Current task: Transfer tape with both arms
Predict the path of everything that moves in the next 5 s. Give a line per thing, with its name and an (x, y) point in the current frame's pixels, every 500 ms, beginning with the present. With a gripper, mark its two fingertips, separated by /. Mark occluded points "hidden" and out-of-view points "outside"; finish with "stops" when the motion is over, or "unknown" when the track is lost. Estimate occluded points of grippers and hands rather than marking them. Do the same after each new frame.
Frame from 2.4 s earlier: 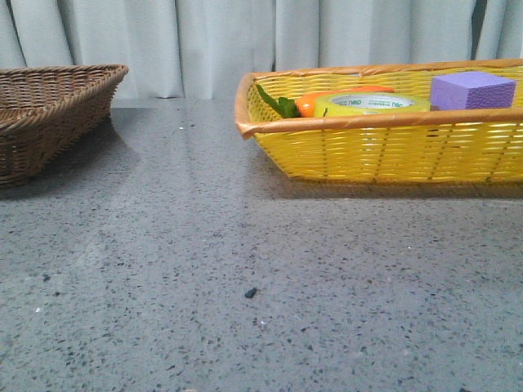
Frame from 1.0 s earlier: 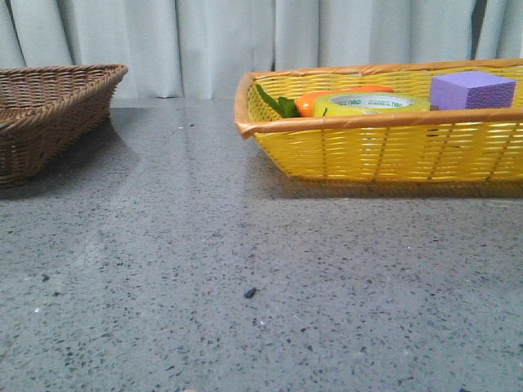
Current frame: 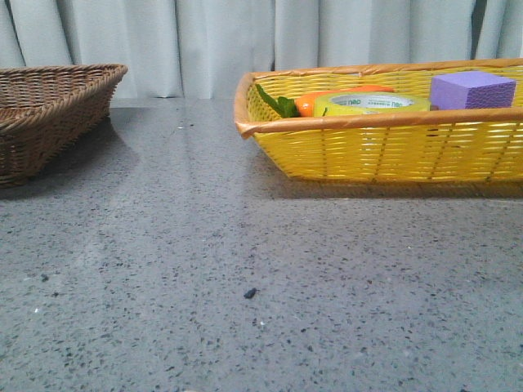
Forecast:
yellow tape roll: (373, 122) (373, 122) (373, 122) (373, 122) (373, 122) (373, 122) (373, 122) (394, 123) (394, 91) (273, 48) (161, 67)
right gripper: outside outside outside outside outside (360, 46)/(421, 45) (332, 128)/(384, 121) (343, 134)/(367, 128) (340, 90)/(360, 84) (212, 40)/(233, 32) (91, 64)/(117, 55)

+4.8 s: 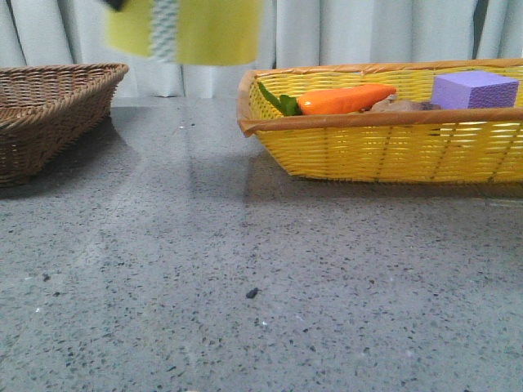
yellow tape roll: (183, 22) (138, 121) (139, 156) (134, 174) (134, 174) (134, 174) (134, 174) (132, 175) (127, 175) (123, 88) hidden
left gripper: outside outside outside outside outside outside (166, 125)/(128, 117) (192, 191)/(156, 181) (191, 205)/(170, 194) (183, 118)/(164, 108) outside
right gripper: (116, 10)/(137, 2) (68, 128)/(98, 117) (71, 158)/(103, 147) (53, 122)/(101, 114) outside outside outside outside outside outside outside

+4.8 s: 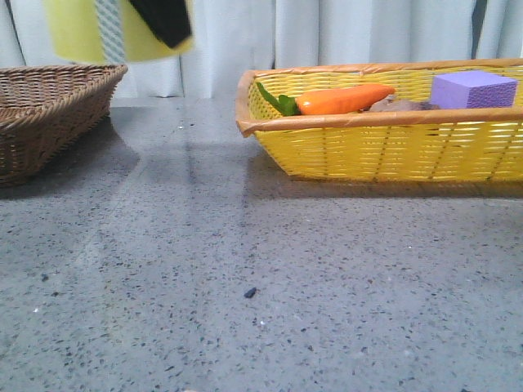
yellow tape roll: (119, 16) hidden (2, 118) (3, 117) (9, 113) stops
left gripper: (177, 46)/(159, 38) outside (21, 118)/(7, 117) (32, 125)/(2, 122) (13, 45)/(0, 42) outside outside outside outside outside outside

